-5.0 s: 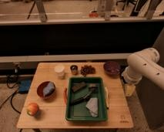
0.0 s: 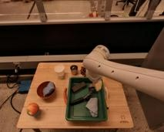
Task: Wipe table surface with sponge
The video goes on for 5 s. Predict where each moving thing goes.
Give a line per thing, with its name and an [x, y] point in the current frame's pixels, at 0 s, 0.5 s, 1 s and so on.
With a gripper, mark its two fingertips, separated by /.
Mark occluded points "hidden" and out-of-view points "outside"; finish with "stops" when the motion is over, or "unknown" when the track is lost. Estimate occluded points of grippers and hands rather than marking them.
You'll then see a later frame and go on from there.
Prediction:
robot's right gripper: [96, 90]/[86, 77] [90, 90]/[78, 76] [89, 90]/[79, 79] [86, 91]/[74, 80] [83, 91]/[73, 83] [77, 87]/[64, 74] [66, 84]/[54, 71] [57, 84]/[45, 73] [54, 89]/[41, 79] [55, 92]/[42, 83] [54, 95]/[42, 87]

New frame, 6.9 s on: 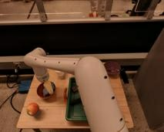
blue sponge: [49, 89] [49, 89] [49, 89] [49, 89] [49, 89] [49, 89] [49, 89] [49, 90] [48, 91] [48, 91] [47, 92]
robot's right gripper: [50, 95]/[42, 85] [50, 94]/[43, 86] [51, 95]/[43, 86] [51, 95]/[44, 86] [51, 95]/[45, 87] [51, 94]/[45, 88] [51, 94]/[45, 88] [51, 94]/[45, 87] [49, 95]/[45, 91] [47, 94]/[46, 93] [46, 94]/[46, 94]

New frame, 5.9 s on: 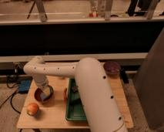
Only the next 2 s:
blue sponge: [46, 94] [45, 94] [41, 92] [38, 87] [37, 85]
robot's right gripper: [45, 95]/[45, 95] [44, 96]/[43, 96] [41, 93]/[40, 92] [37, 88]/[36, 88] [37, 87]/[37, 86]

